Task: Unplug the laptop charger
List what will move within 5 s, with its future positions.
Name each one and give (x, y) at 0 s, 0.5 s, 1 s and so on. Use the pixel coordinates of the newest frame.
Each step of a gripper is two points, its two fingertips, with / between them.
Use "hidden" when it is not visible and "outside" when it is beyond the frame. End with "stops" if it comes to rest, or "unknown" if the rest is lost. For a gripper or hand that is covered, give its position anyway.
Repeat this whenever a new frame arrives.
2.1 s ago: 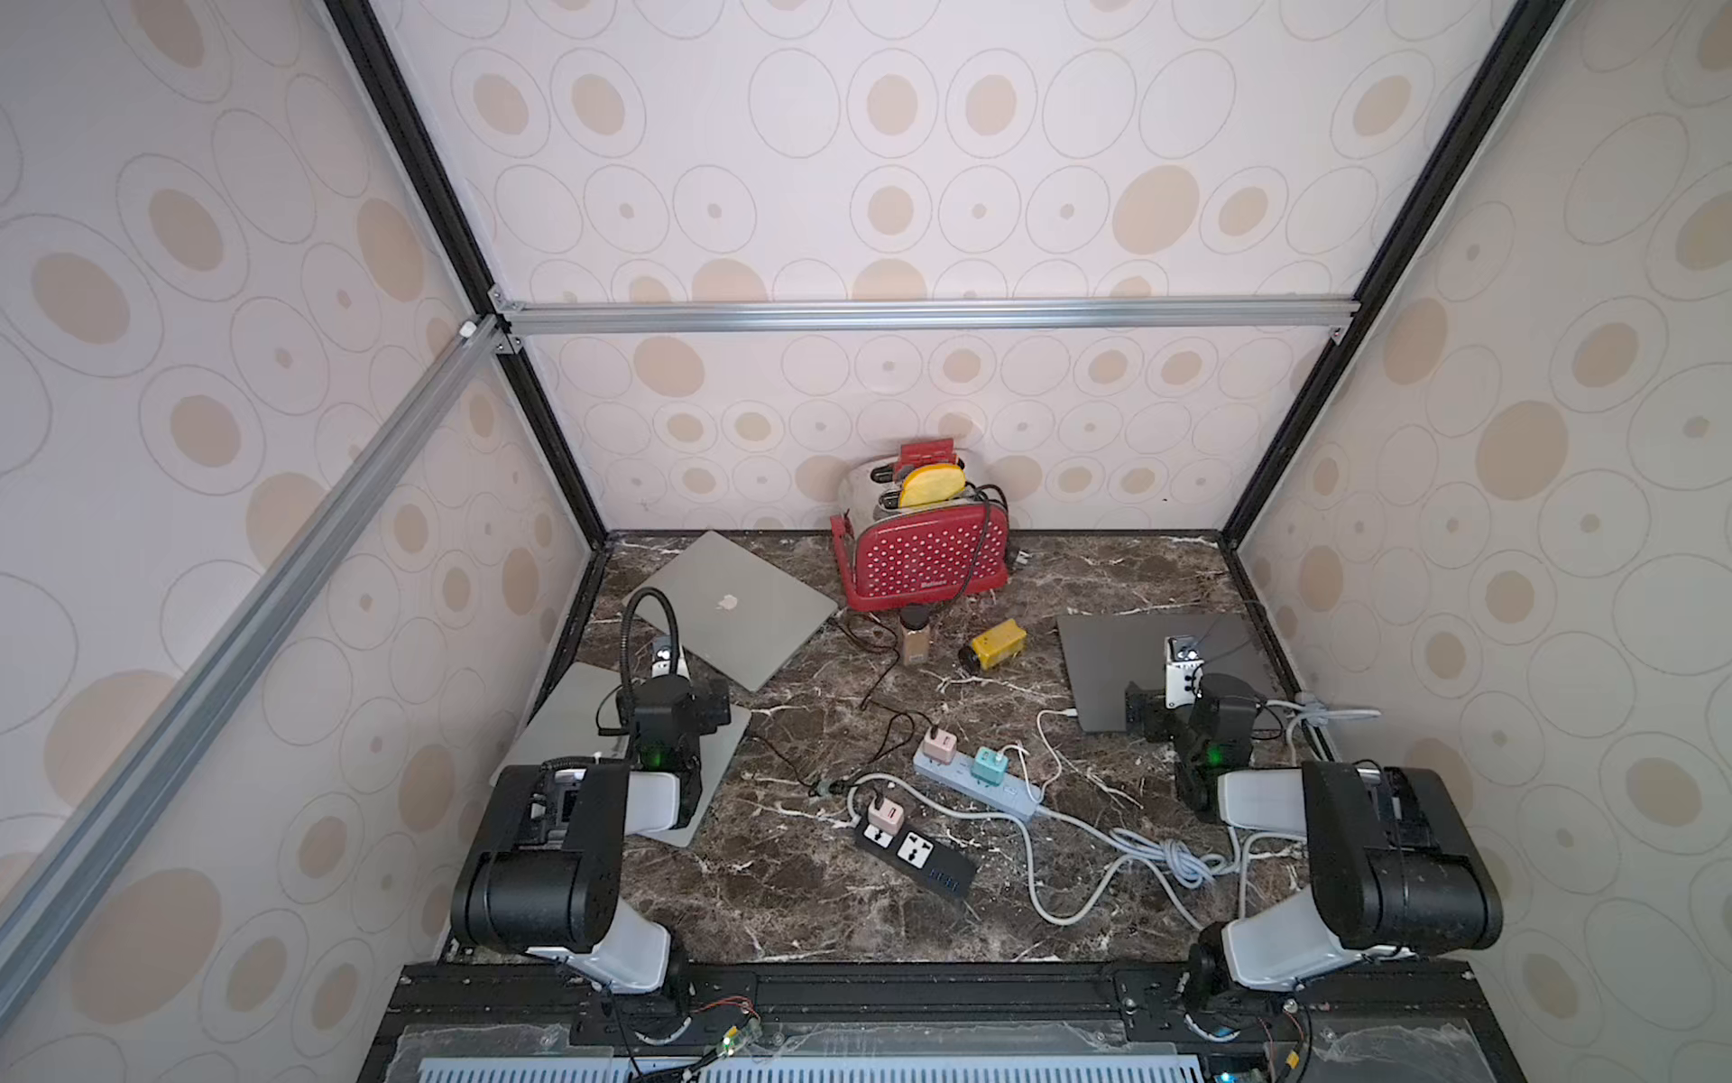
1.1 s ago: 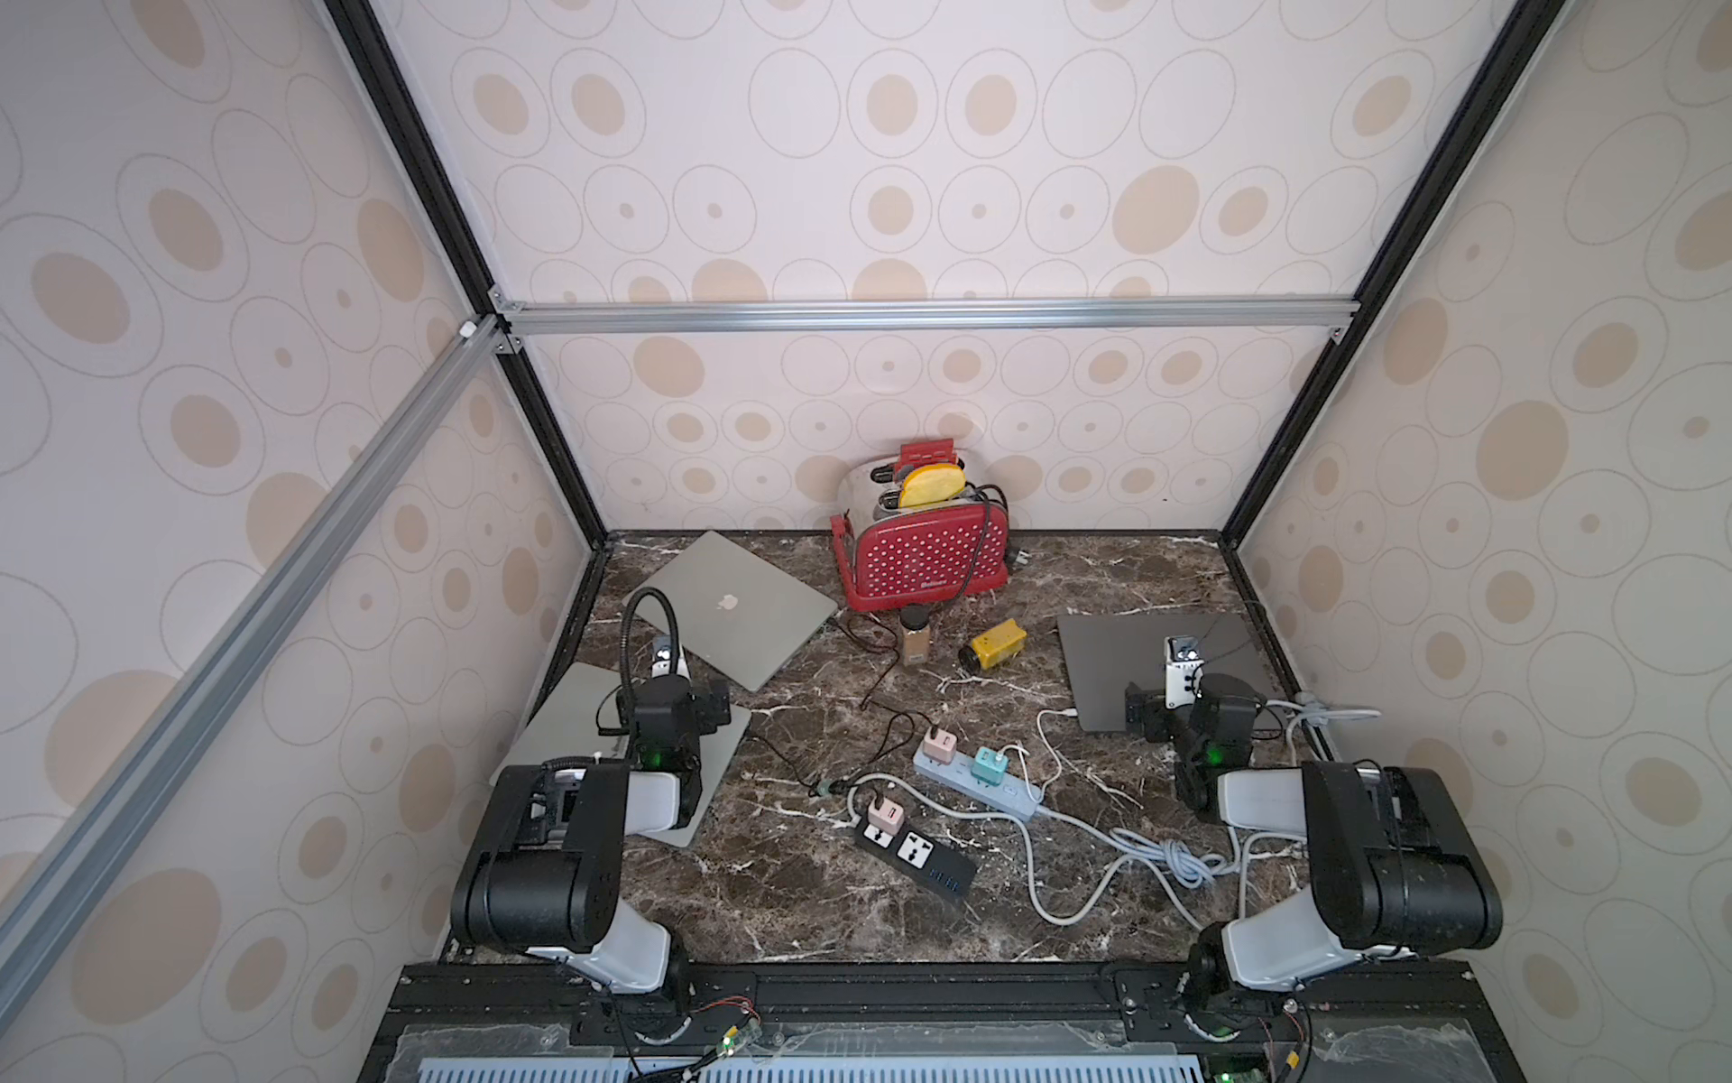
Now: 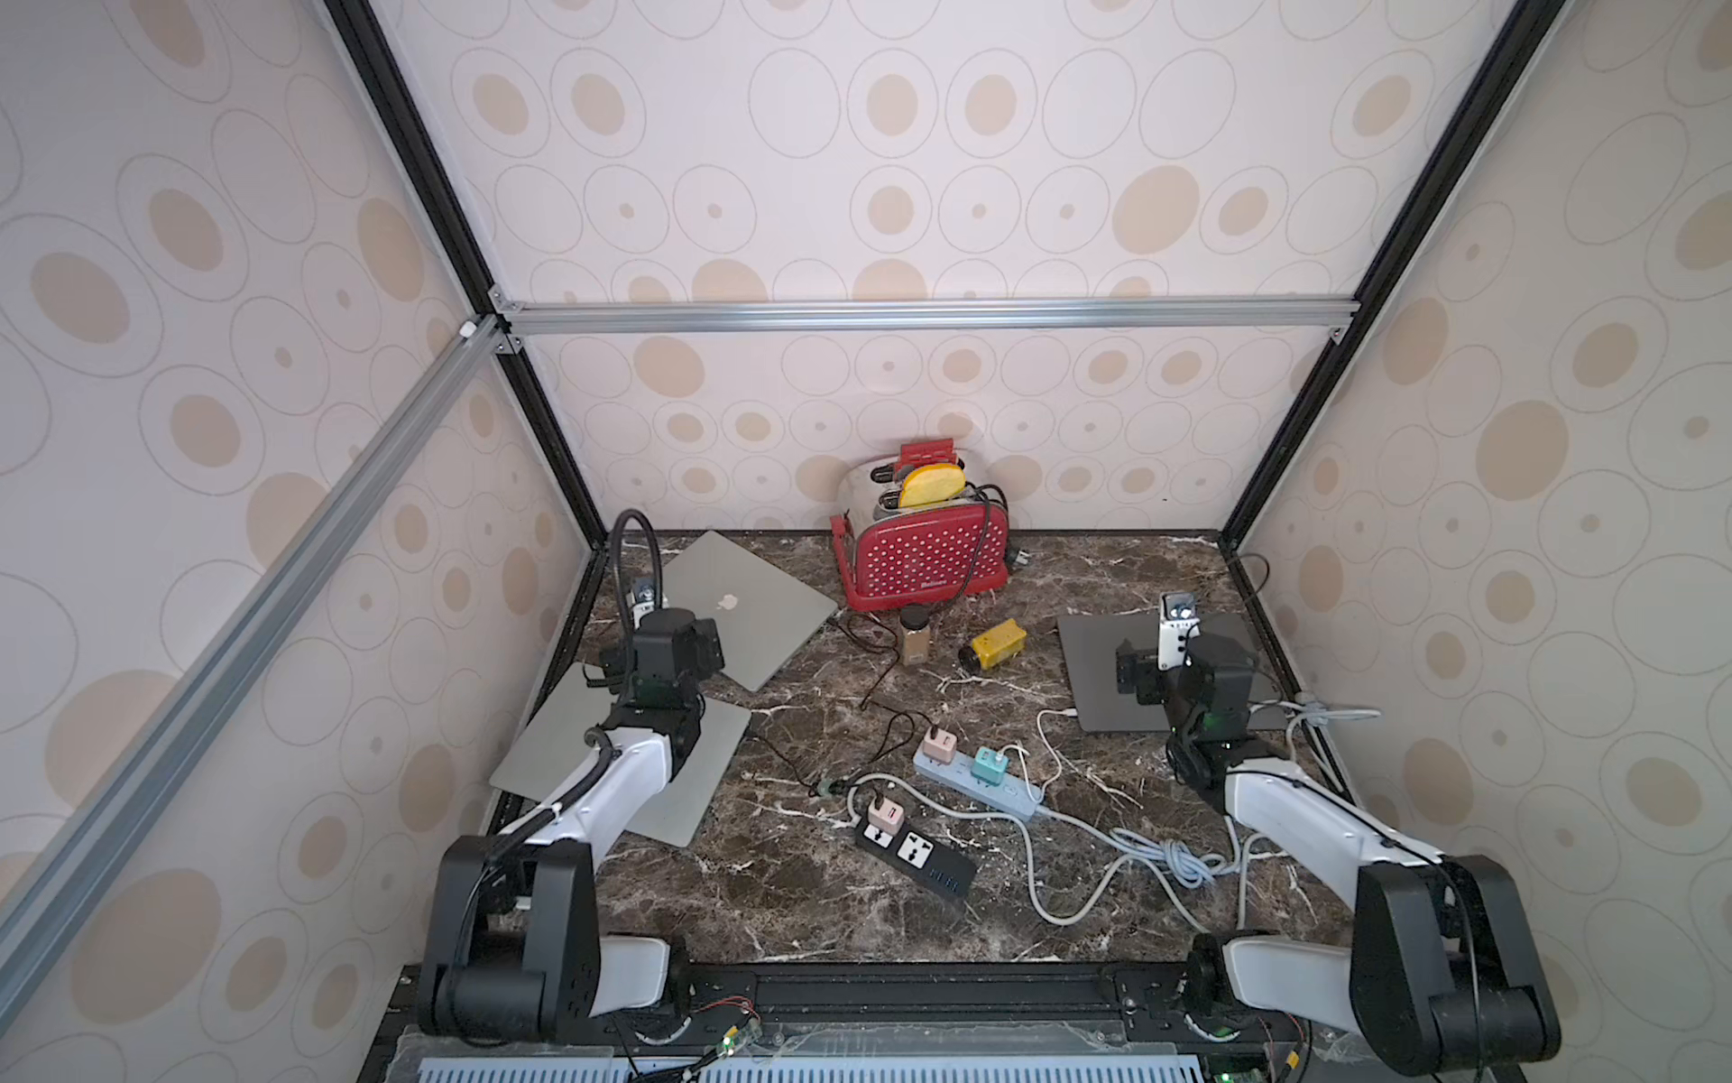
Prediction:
black cable with green tie: (806, 782) (806, 782) (806, 782) (806, 782) (808, 782) (815, 779) (823, 776) (827, 782) (830, 794) (834, 807) (842, 812)
left gripper: (714, 623)/(723, 663) (730, 634)/(733, 677) (738, 707)/(735, 746) (736, 721)/(731, 762) (737, 726)/(732, 767) (740, 729)/(736, 769) (743, 732)/(740, 771) (767, 746)/(763, 782) (804, 765)/(800, 800) (842, 785)/(836, 818) (850, 786)/(845, 819)
right gripper: (1120, 647)/(1120, 688) (961, 644)/(975, 680) (812, 709)/(840, 738) (782, 757)/(809, 781) (783, 774)/(812, 795) (798, 771)/(827, 792) (814, 767)/(841, 789) (842, 775)/(870, 798) (880, 790)/(909, 815) (917, 804)/(947, 831) (904, 804)/(932, 829)

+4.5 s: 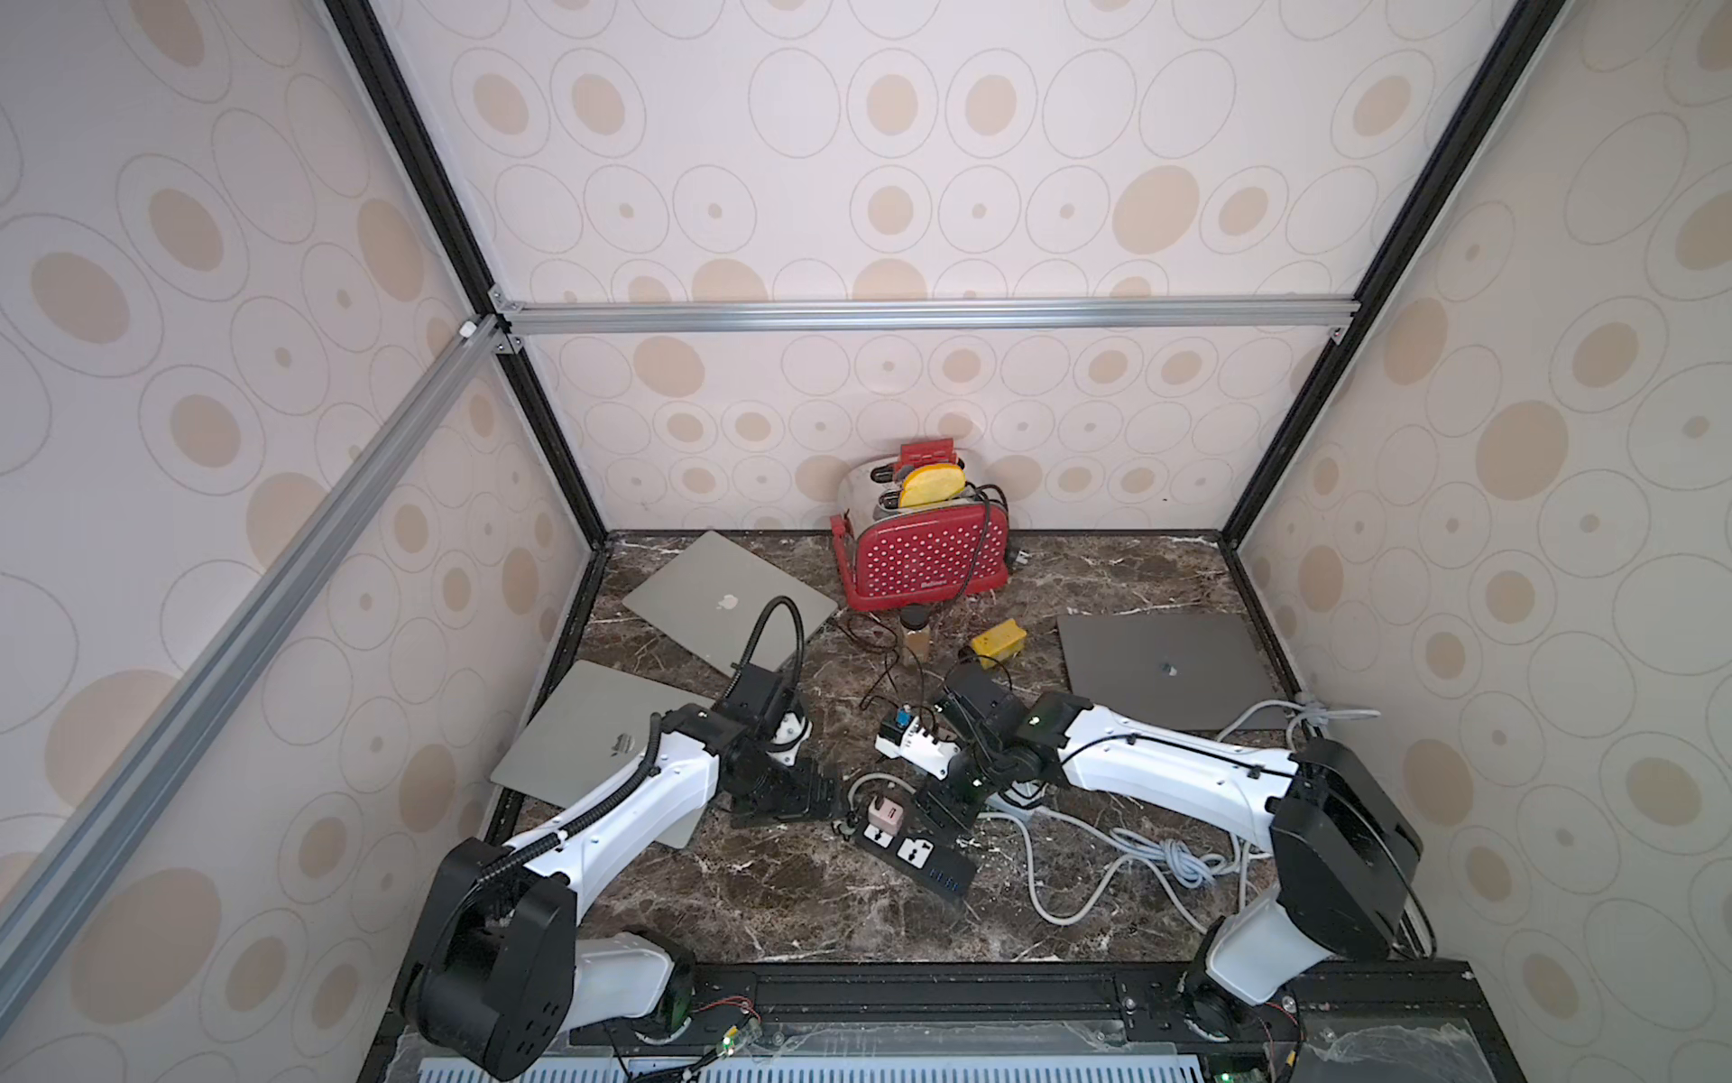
black cable with green tie: (834, 807) (842, 812) (850, 817) (857, 821) (863, 822) (868, 823) (871, 823) (876, 820) (885, 818) (882, 810) (880, 803)
left gripper: (842, 785)/(836, 818) (850, 786)/(845, 819) (858, 787)/(853, 820) (866, 788)/(860, 820) (872, 787)/(867, 819) (878, 786)/(873, 818) (882, 785)/(877, 818) (889, 786)/(883, 818) (893, 788)/(888, 820) (886, 789)/(882, 820) (878, 790)/(875, 820)
right gripper: (917, 804)/(947, 831) (904, 804)/(932, 829) (890, 804)/(916, 827) (883, 804)/(907, 826) (885, 803)/(909, 826) (887, 802)/(911, 826) (888, 801)/(912, 826) (892, 801)/(917, 825) (901, 796)/(926, 820) (897, 790)/(922, 814) (894, 784)/(918, 808)

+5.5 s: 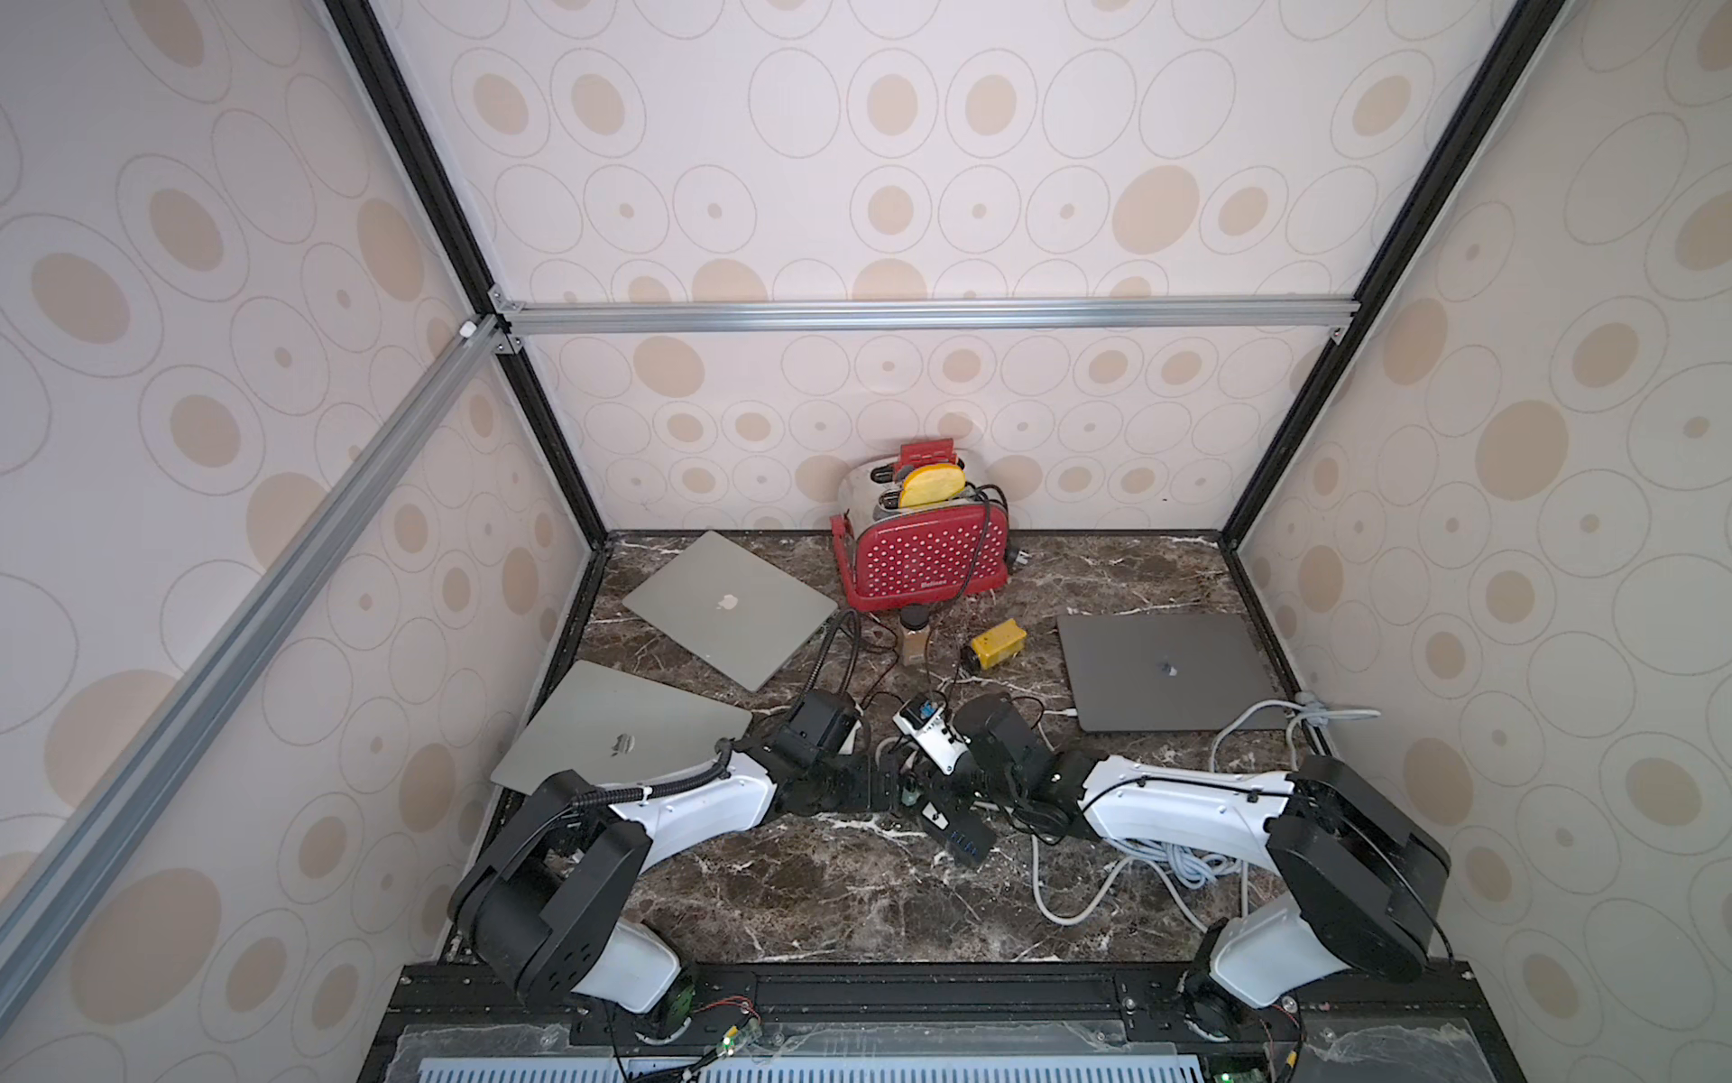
black cable with green tie: (890, 796) (888, 793) (880, 801) (858, 793) (846, 791) stops
left gripper: (893, 777)/(890, 810) (890, 772)/(888, 807) (880, 780)/(877, 815) (804, 793)/(809, 828) (813, 784)/(815, 821) (819, 776)/(819, 813) (824, 765)/(824, 799) (832, 759)/(832, 792) (840, 756)/(840, 789) (832, 760)/(832, 793) (825, 758)/(825, 791)
right gripper: (901, 769)/(926, 793) (901, 761)/(926, 785) (896, 774)/(920, 799) (866, 764)/(890, 788) (856, 764)/(881, 788) stops

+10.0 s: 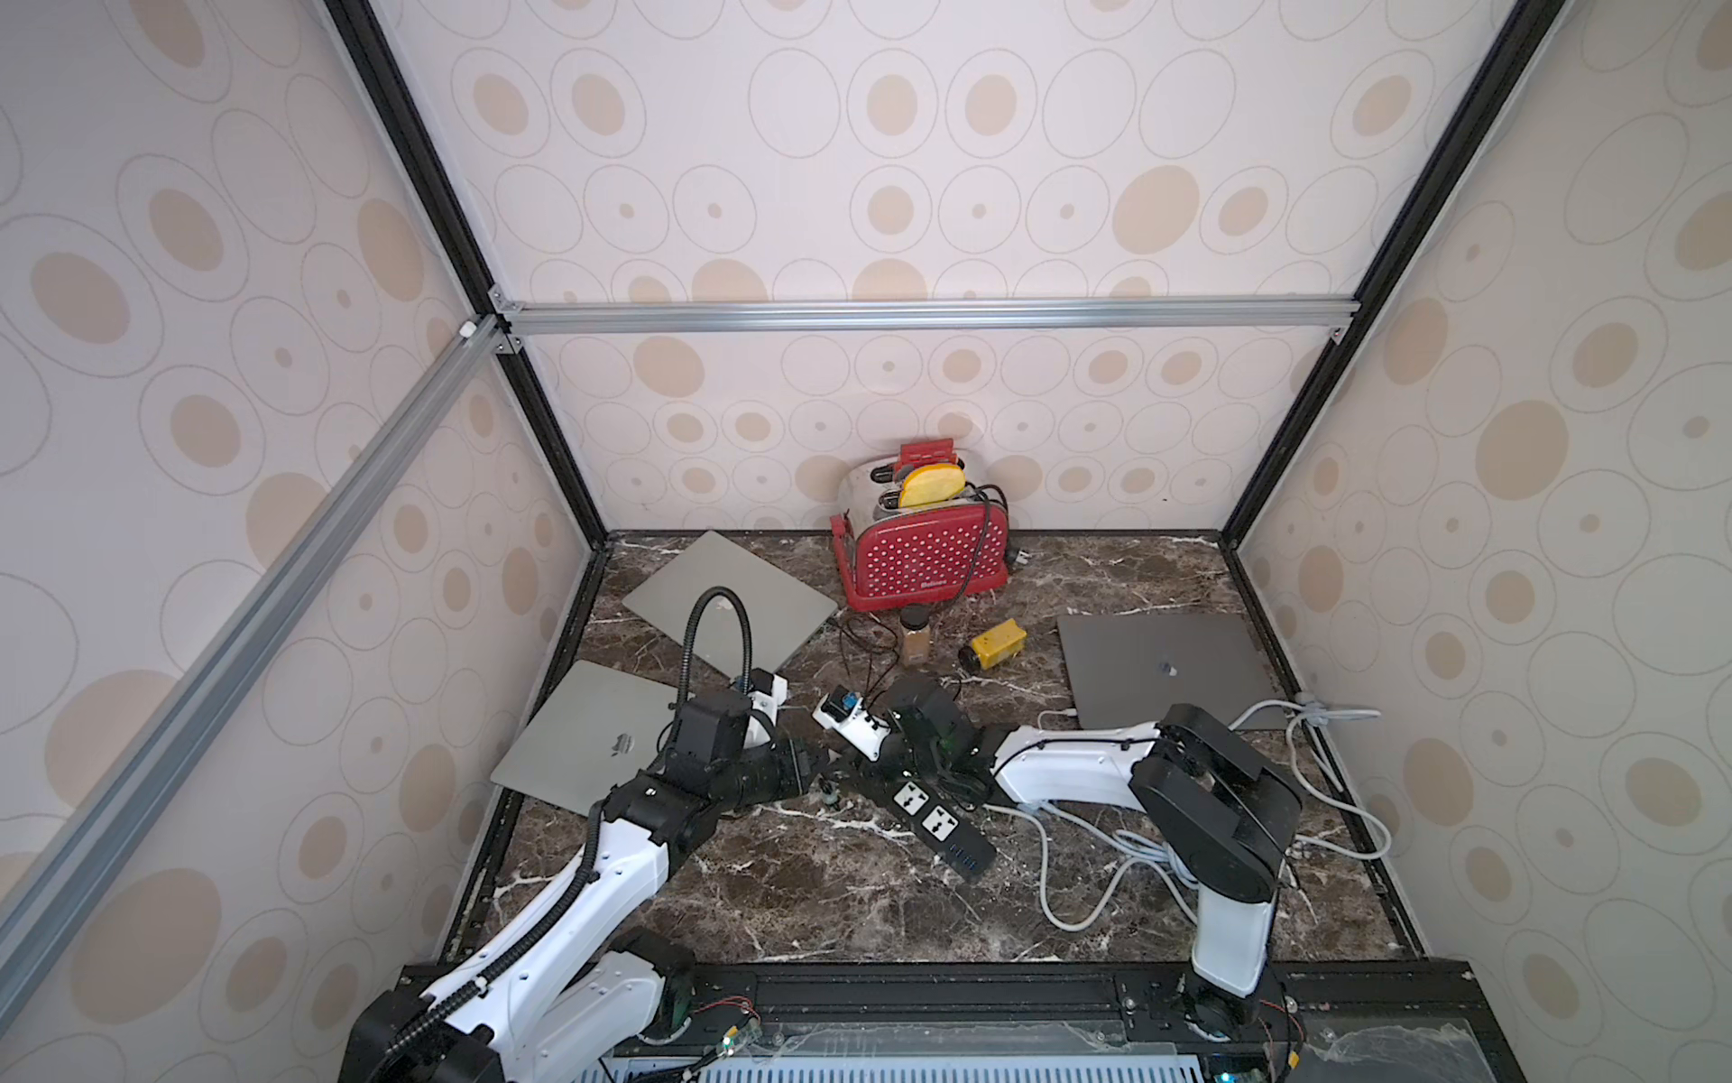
black cable with green tie: (828, 793) (824, 795) (823, 788) (817, 792) (806, 808) (798, 820) stops
left gripper: (815, 755)/(815, 791) (810, 757)/(810, 792) (809, 753)/(809, 788) (806, 751)/(808, 787) (802, 752)/(806, 789) (799, 752)/(805, 789) (802, 749)/(810, 785) (805, 737)/(813, 773) (807, 677)/(815, 715) (800, 617)/(808, 657) (800, 628)/(808, 667)
right gripper: (847, 764)/(871, 788) (838, 767)/(863, 792) (843, 762)/(869, 786) (853, 756)/(880, 781) (862, 757)/(889, 783) (864, 760)/(891, 786) (843, 767)/(874, 788) (839, 755)/(873, 775) (841, 677)/(871, 701) (848, 634)/(880, 657) (848, 642)/(878, 664)

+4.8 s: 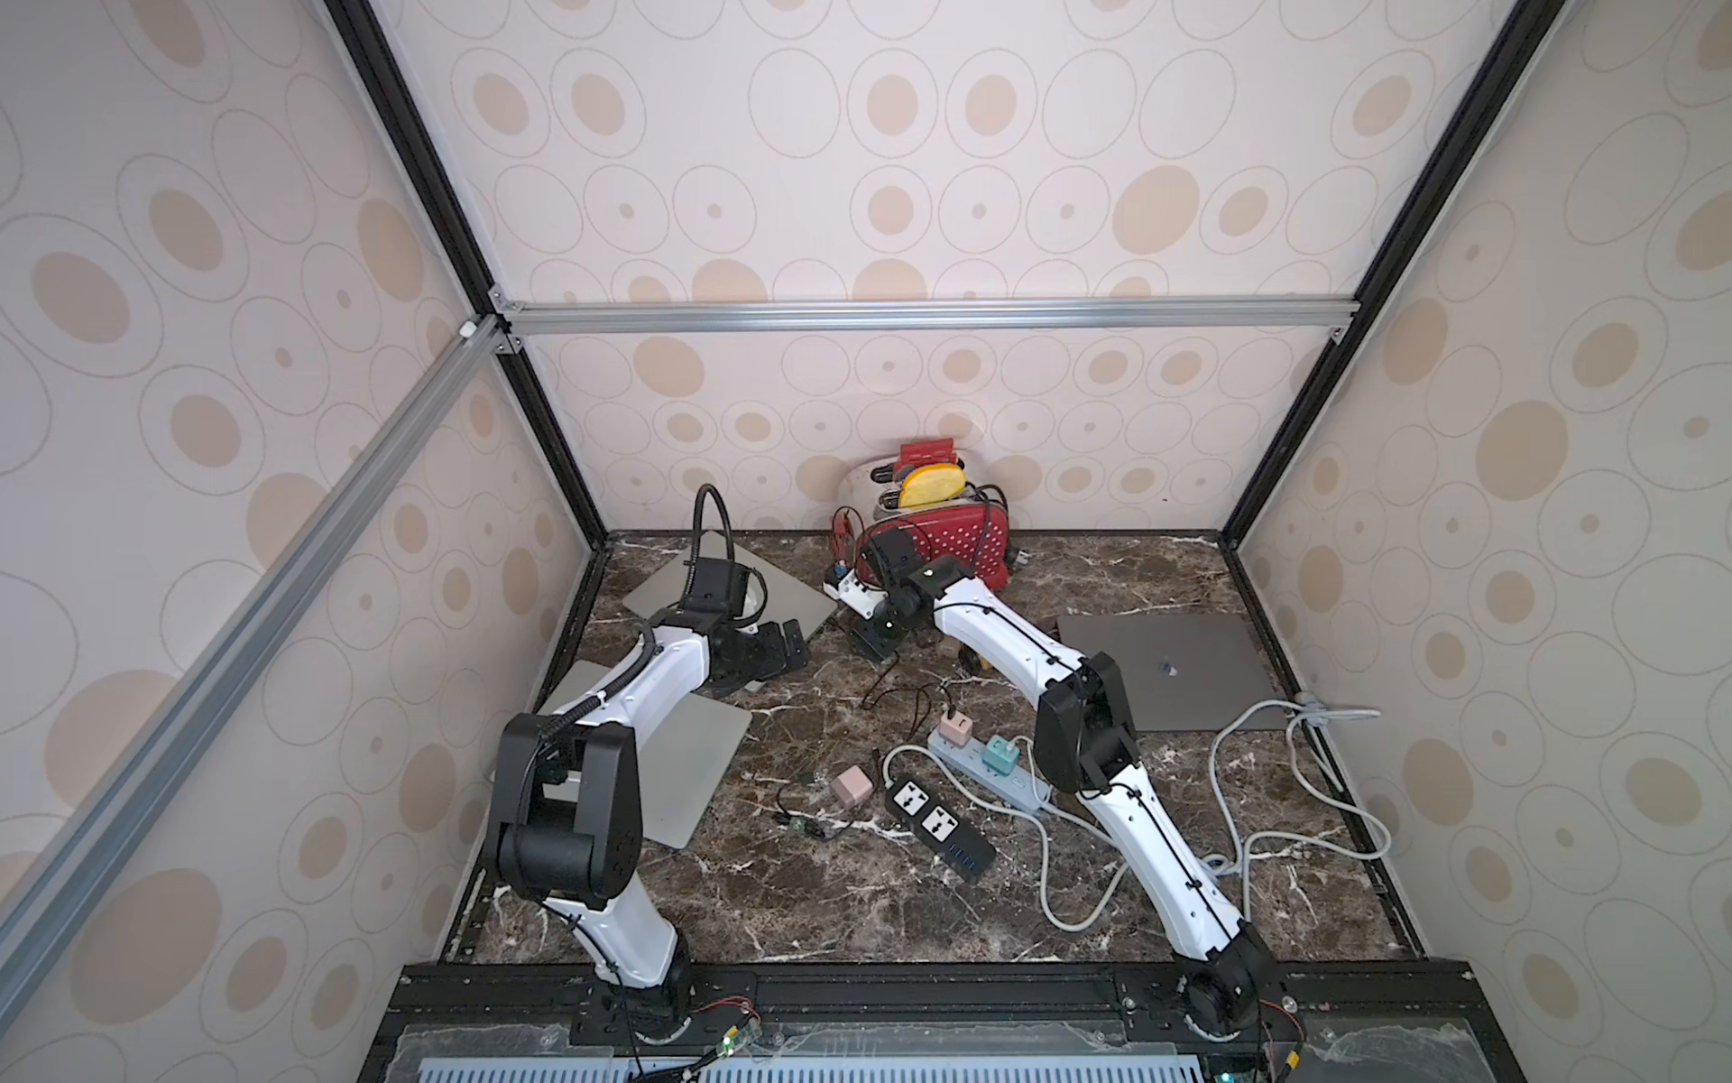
left gripper: (798, 623)/(806, 661) (801, 630)/(809, 670) (801, 628)/(809, 668) (801, 625)/(809, 666) (801, 625)/(807, 668) (832, 637)/(833, 684) (908, 659)/(904, 701) (936, 663)/(928, 704) (950, 672)/(937, 706) stops
right gripper: (850, 639)/(880, 661) (849, 645)/(878, 667) (852, 646)/(882, 669) (855, 647)/(885, 671) (855, 647)/(887, 671) (891, 658)/(923, 685) (963, 737)/(995, 764) (960, 740)/(994, 767) (953, 734)/(988, 761) stops

